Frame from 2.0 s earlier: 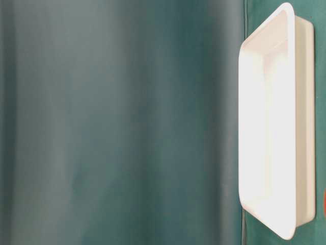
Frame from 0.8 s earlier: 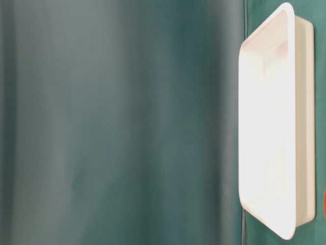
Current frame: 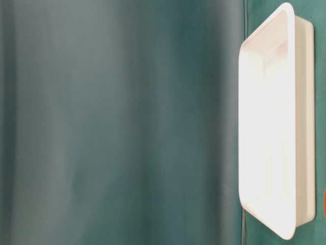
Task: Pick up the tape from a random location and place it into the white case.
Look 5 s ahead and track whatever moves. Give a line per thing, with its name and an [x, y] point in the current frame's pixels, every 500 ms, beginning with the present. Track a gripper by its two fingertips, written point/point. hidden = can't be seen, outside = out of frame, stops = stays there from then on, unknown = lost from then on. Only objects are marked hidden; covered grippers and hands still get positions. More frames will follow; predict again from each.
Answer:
left gripper: outside outside [57, 167]/[79, 153] [38, 52]/[66, 55] [48, 0]/[77, 5] [97, 0]/[117, 3] [145, 0]/[156, 0] [155, 0]/[163, 2] [191, 0]/[192, 2] [247, 0]/[237, 1] [290, 0]/[273, 0]

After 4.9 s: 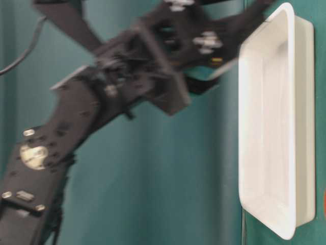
yellow tape roll: hidden hidden hidden hidden hidden hidden hidden [232, 16] [173, 19] [153, 17] [142, 15]
left gripper: [290, 0]/[273, 0] outside outside outside outside outside outside [249, 0]/[239, 5] [185, 0]/[176, 6] [161, 0]/[154, 4] [148, 0]/[142, 3]

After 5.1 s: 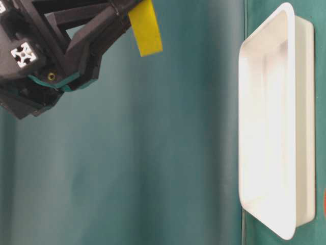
yellow tape roll: [142, 15] [146, 36] [149, 84] [154, 112] [152, 121] [150, 135] [151, 137] [152, 137] [155, 138] [161, 138] [199, 132]
left gripper: [148, 0]/[142, 3] [155, 22]/[149, 27] [160, 80]/[153, 83] [164, 109]/[157, 111] [159, 111]/[153, 114] [155, 123]/[150, 127] [156, 125]/[151, 129] [157, 125]/[152, 129] [159, 126]/[155, 129] [166, 126]/[162, 129] [206, 120]/[200, 124]

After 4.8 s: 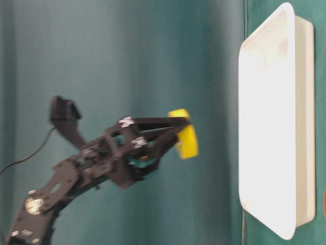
yellow tape roll: [184, 134] [228, 130] [256, 131] [267, 133] [274, 134] stops
left gripper: [189, 121]/[184, 125] [238, 118]/[232, 122] [267, 120]/[260, 124] [276, 119]/[265, 128] [278, 117]/[263, 134] [206, 111]/[198, 130] [203, 101]/[195, 117] [191, 125]/[183, 131] [138, 204]/[134, 209] outside outside

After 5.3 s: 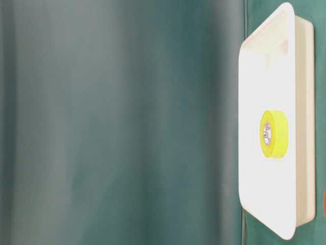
right gripper: outside outside outside [168, 157]/[174, 138] [180, 235]/[177, 227] [212, 235]/[206, 237] [261, 218]/[254, 222] [310, 201]/[302, 208] [309, 204]/[300, 211] [319, 214]/[315, 215] [325, 229]/[325, 223]

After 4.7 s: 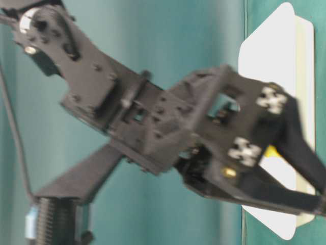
right gripper: [325, 219]/[325, 217] [325, 235]/[325, 227] outside outside outside [325, 232]/[325, 227] [277, 228]/[275, 226] [215, 223]/[210, 224] [179, 219]/[173, 224] stops

